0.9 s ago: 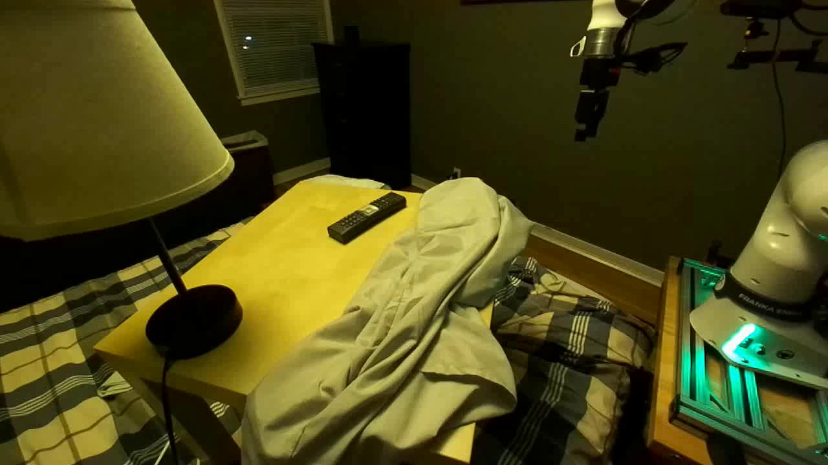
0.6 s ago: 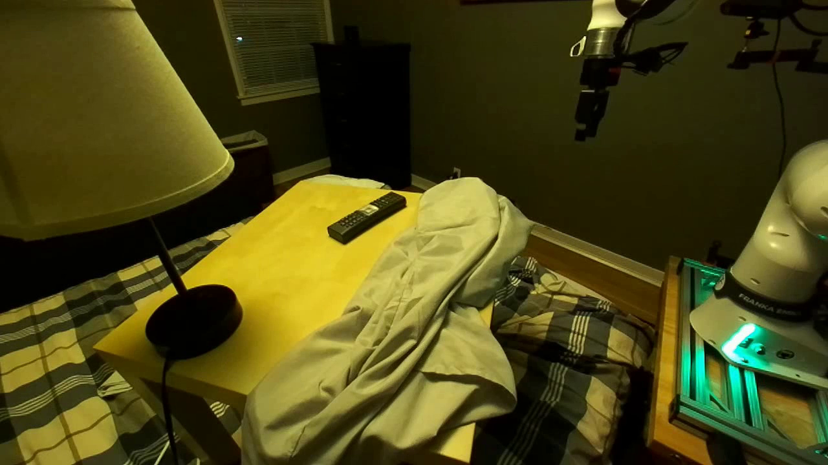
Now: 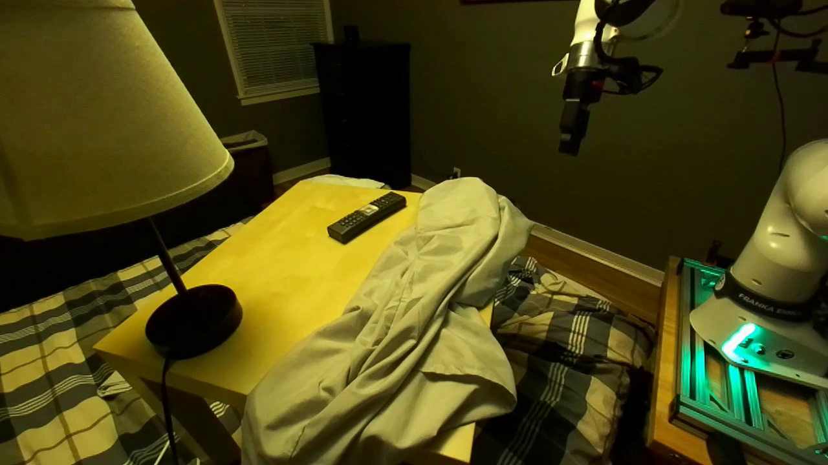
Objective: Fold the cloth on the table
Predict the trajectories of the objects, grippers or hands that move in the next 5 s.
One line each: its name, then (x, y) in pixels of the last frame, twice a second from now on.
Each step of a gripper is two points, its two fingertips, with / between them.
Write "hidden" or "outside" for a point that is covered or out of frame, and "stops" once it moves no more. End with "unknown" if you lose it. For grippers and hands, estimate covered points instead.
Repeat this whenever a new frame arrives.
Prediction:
light grey cloth: (401, 336) (401, 336) (401, 336) (401, 336) (401, 336) (401, 336) (401, 335) (402, 326) (403, 305) (402, 283) (400, 261)
gripper: (572, 155)/(565, 154) (542, 186)/(540, 179) (514, 205)/(514, 197) (495, 205)/(492, 196) (495, 220)/(491, 207) (486, 216)/(483, 207) (481, 196)/(481, 196) (478, 162)/(478, 162) (458, 101)/(458, 101) (435, 90)/(435, 90) (446, 66)/(445, 66)

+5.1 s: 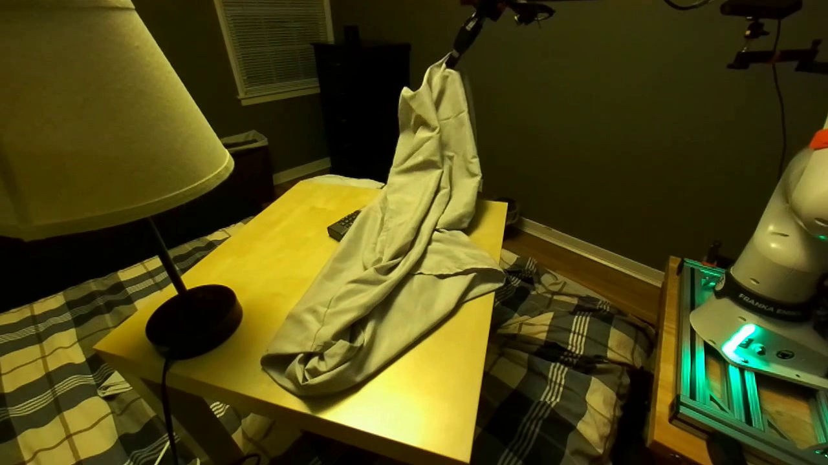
light grey cloth: (400, 258) (406, 255) (413, 251) (414, 251) (421, 253) (412, 277) (399, 293) (389, 303) (386, 307) (385, 308) (383, 322)
gripper: (449, 66)/(449, 66) (488, 65)/(488, 65) (514, 87)/(515, 87) (514, 86)/(514, 86) (511, 100)/(512, 100) (453, 146)/(454, 146) (369, 207)/(370, 207) (311, 260)/(311, 260) (294, 344)/(298, 359) (312, 234)/(333, 267) (408, 102)/(429, 121)

